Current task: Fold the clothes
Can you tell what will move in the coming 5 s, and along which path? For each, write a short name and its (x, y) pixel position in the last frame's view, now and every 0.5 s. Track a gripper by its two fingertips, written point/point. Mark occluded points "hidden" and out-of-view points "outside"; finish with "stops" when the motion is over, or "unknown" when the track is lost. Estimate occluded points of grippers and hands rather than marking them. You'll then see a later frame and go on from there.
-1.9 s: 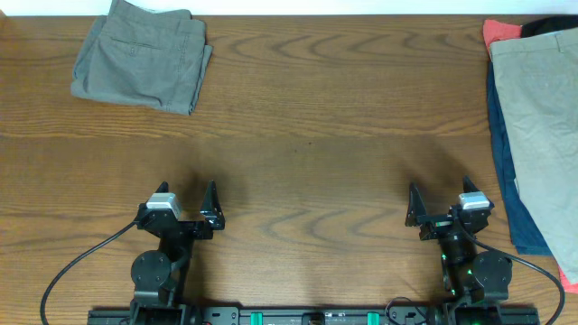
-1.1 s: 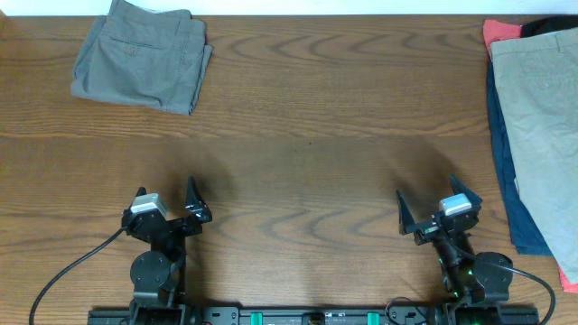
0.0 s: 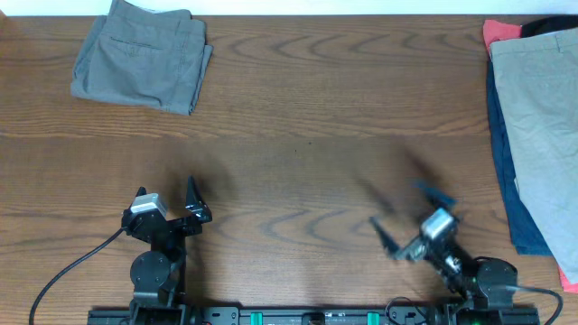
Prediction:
robot's right gripper: (372, 217)/(409, 182) (361, 295)/(371, 241) (389, 197)/(432, 172) (402, 187)/(447, 168) (438, 128)/(492, 126) (449, 79)/(504, 76) (491, 75)/(544, 70) (497, 88)/(542, 82) (492, 86)/(533, 83) (499, 92)/(538, 95) (492, 74)/(536, 80)

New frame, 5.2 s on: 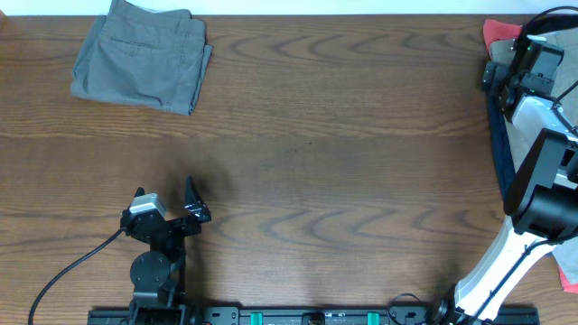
light khaki shorts: (553, 144) (553, 144) (553, 144) (553, 144) (553, 144) (555, 144) (555, 138) (525, 134) (464, 141) (402, 148) (362, 152)
robot's right gripper: (494, 69)/(538, 75) (497, 61)/(542, 67) (495, 76)/(531, 83) (503, 77)/(528, 83) (514, 78)/(521, 80) (522, 77)/(522, 77) (517, 60)/(517, 60) (514, 41)/(514, 41) (462, 42)/(462, 42) (316, 79)/(316, 79) (248, 150)/(249, 149)

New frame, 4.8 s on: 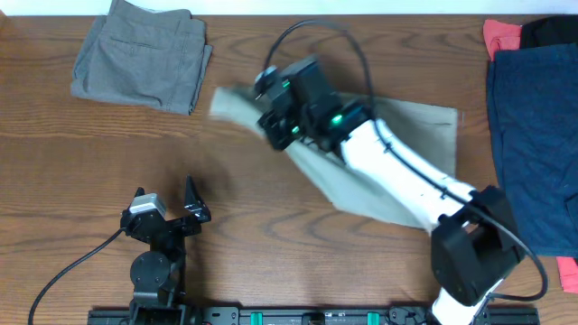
light khaki shorts: (366, 152) (356, 153) (346, 155) (336, 157) (336, 157) (336, 157) (335, 157) (335, 157) (332, 152) (352, 143) (352, 143)
robot's right gripper: (256, 131)/(258, 129) (252, 167)/(280, 153) (356, 151)/(398, 156) (412, 137)/(455, 149) (410, 151)/(452, 157) (404, 166)/(445, 172) (410, 173)/(450, 182) (419, 174)/(440, 178) (427, 158)/(427, 158) (447, 126)/(456, 128) (434, 103)/(476, 115)

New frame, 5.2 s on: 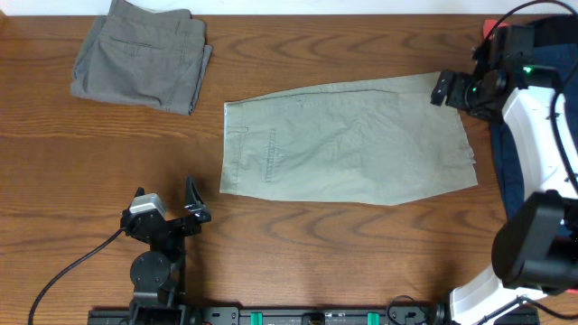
light khaki shorts: (352, 143) (352, 143) (352, 143) (352, 143) (352, 143) (352, 143) (352, 143) (352, 143) (351, 143) (341, 147) (316, 151)
robot's left gripper: (144, 188)/(189, 178) (144, 188)/(189, 178) (153, 187)/(197, 179) (180, 184)/(221, 186) (179, 160)/(225, 162) (201, 153)/(240, 153) (219, 161)/(254, 160) (222, 159)/(251, 158) (236, 161)/(259, 162) (229, 172)/(230, 172) (193, 156)/(194, 156)
robot's right gripper: (434, 94)/(475, 108) (452, 112)/(498, 132) (433, 160)/(472, 185) (429, 171)/(465, 200) (429, 169)/(464, 199) (426, 173)/(463, 201) (435, 160)/(473, 186) (461, 150)/(502, 176) stops

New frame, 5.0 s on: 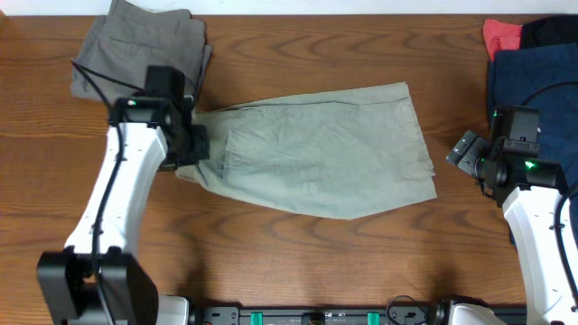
light khaki shorts: (314, 152) (313, 155) (303, 161) (297, 166) (296, 167) (296, 167) (296, 167) (300, 166) (310, 164) (307, 164) (288, 163)
robot's left gripper: (192, 154)/(193, 154) (209, 138)/(210, 138) (187, 172)/(189, 172) (141, 172)/(184, 160) (157, 179)/(195, 165) (156, 194)/(192, 178) (164, 193)/(191, 180) (188, 187)/(207, 175) (194, 187)/(213, 175) (201, 186)/(202, 186) (198, 193)/(198, 193)

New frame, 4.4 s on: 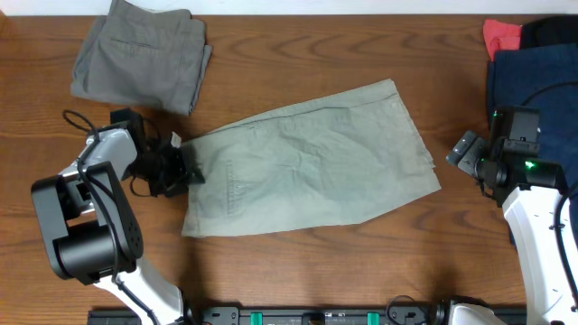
light khaki shorts: (311, 164) (292, 163) (273, 161) (264, 155) (295, 151) (314, 151) (330, 150) (340, 149) (318, 147) (267, 142) (258, 141)
robot's left gripper: (196, 186)/(204, 182) (202, 189)/(202, 188) (171, 164)/(172, 163) (190, 141)/(191, 141) (260, 99)/(261, 98) (314, 111)/(315, 111) (329, 112)/(329, 111) (340, 115)/(341, 115) (257, 125)/(258, 125) (180, 113)/(181, 113) (188, 97)/(189, 97)

